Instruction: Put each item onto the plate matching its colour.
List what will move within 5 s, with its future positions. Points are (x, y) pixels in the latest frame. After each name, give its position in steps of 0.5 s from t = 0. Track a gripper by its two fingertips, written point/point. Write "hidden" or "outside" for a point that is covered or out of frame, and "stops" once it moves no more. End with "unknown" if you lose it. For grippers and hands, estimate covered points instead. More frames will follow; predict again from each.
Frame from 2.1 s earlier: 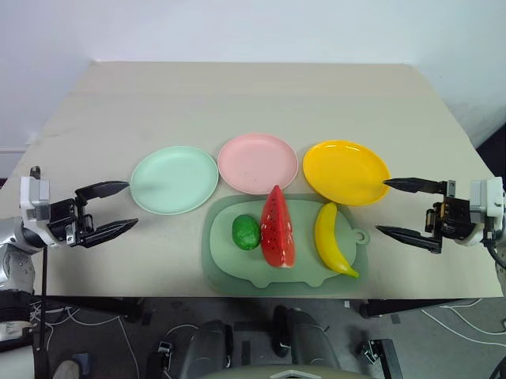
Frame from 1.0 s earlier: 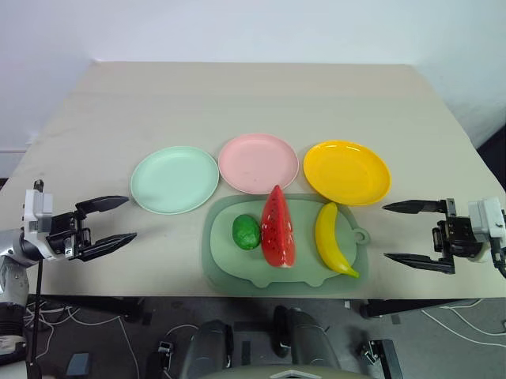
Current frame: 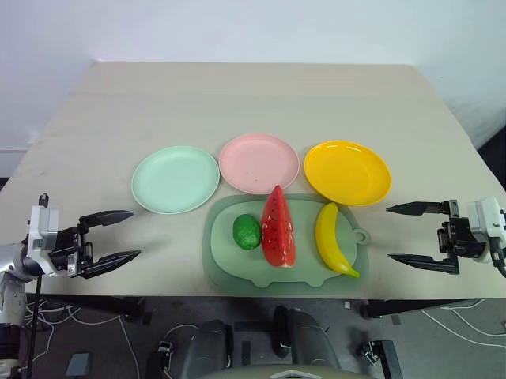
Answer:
yellow banana: (330, 241) (330, 241) (330, 241) (327, 240) (322, 238) (318, 227) (348, 171) stops
red watermelon slice: (277, 230) (277, 230) (277, 230) (277, 230) (277, 230) (273, 230) (273, 233) (273, 233) (273, 233) (271, 233) (264, 234)
green lime: (246, 232) (246, 232) (246, 232) (246, 232) (245, 232) (242, 233) (234, 234) (234, 234) (234, 234) (233, 234) (227, 238)
left gripper: (134, 213)/(142, 251) (138, 211)/(147, 249) (143, 211)/(152, 249) (146, 209)/(157, 247) (147, 210)/(157, 247) (147, 210)/(157, 246) (148, 209)/(158, 246) (147, 212)/(158, 248) (148, 212)/(158, 248) (151, 211)/(162, 247) (156, 211)/(167, 248)
right gripper: (386, 209)/(387, 255) (366, 211)/(358, 248) (344, 212)/(327, 241) (329, 228)/(307, 251) (325, 231)/(306, 253) (325, 227)/(310, 247) (351, 171)/(337, 186) (338, 162)/(321, 183) (315, 158)/(298, 185) (287, 191)/(272, 217) (264, 220)/(249, 244)

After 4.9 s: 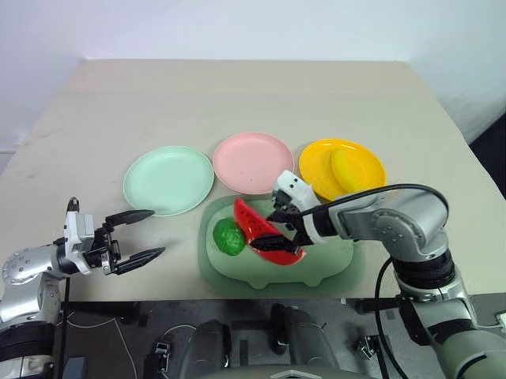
red watermelon slice: (265, 235) (260, 233) (271, 191) (269, 157) (258, 154) (255, 156) (257, 156) (253, 156) (256, 156) stops
green lime: (229, 237) (219, 241) (218, 244) (218, 244) (218, 244) (218, 244) (218, 244) (218, 244) (216, 236) (213, 226) (172, 195)
left gripper: (155, 212)/(166, 248) (159, 211)/(169, 248) (161, 211)/(172, 247) (162, 211)/(172, 248) (163, 211)/(172, 248) (173, 201)/(179, 242) (209, 207)/(203, 249) (228, 218)/(216, 257) (228, 216)/(218, 253) (226, 210)/(220, 242) (181, 181)/(185, 208)
right gripper: (266, 219)/(249, 243) (259, 223)/(246, 247) (269, 183)/(257, 208) (277, 147)/(264, 170) (288, 139)/(272, 160) (319, 152)/(311, 185) (324, 171)/(322, 207) (320, 172)/(316, 206) (320, 178)/(316, 212) (319, 184)/(316, 219) (317, 186)/(315, 222)

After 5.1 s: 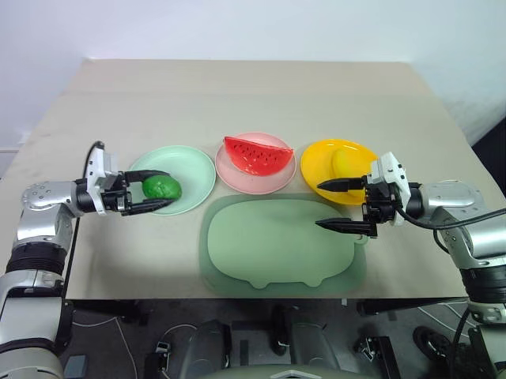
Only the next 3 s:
green lime: (162, 188) (145, 191) (147, 190) stops
left gripper: (170, 174)/(176, 201) (149, 178)/(161, 198) (153, 174)/(167, 195) (157, 168)/(173, 191) (151, 156)/(169, 182) (131, 172)/(150, 202) (118, 193)/(136, 226)
right gripper: (316, 186)/(315, 223) (308, 176)/(308, 215) (307, 176)/(306, 215) (306, 175)/(305, 214) (307, 177)/(305, 216) (318, 184)/(314, 222) (334, 190)/(330, 227)

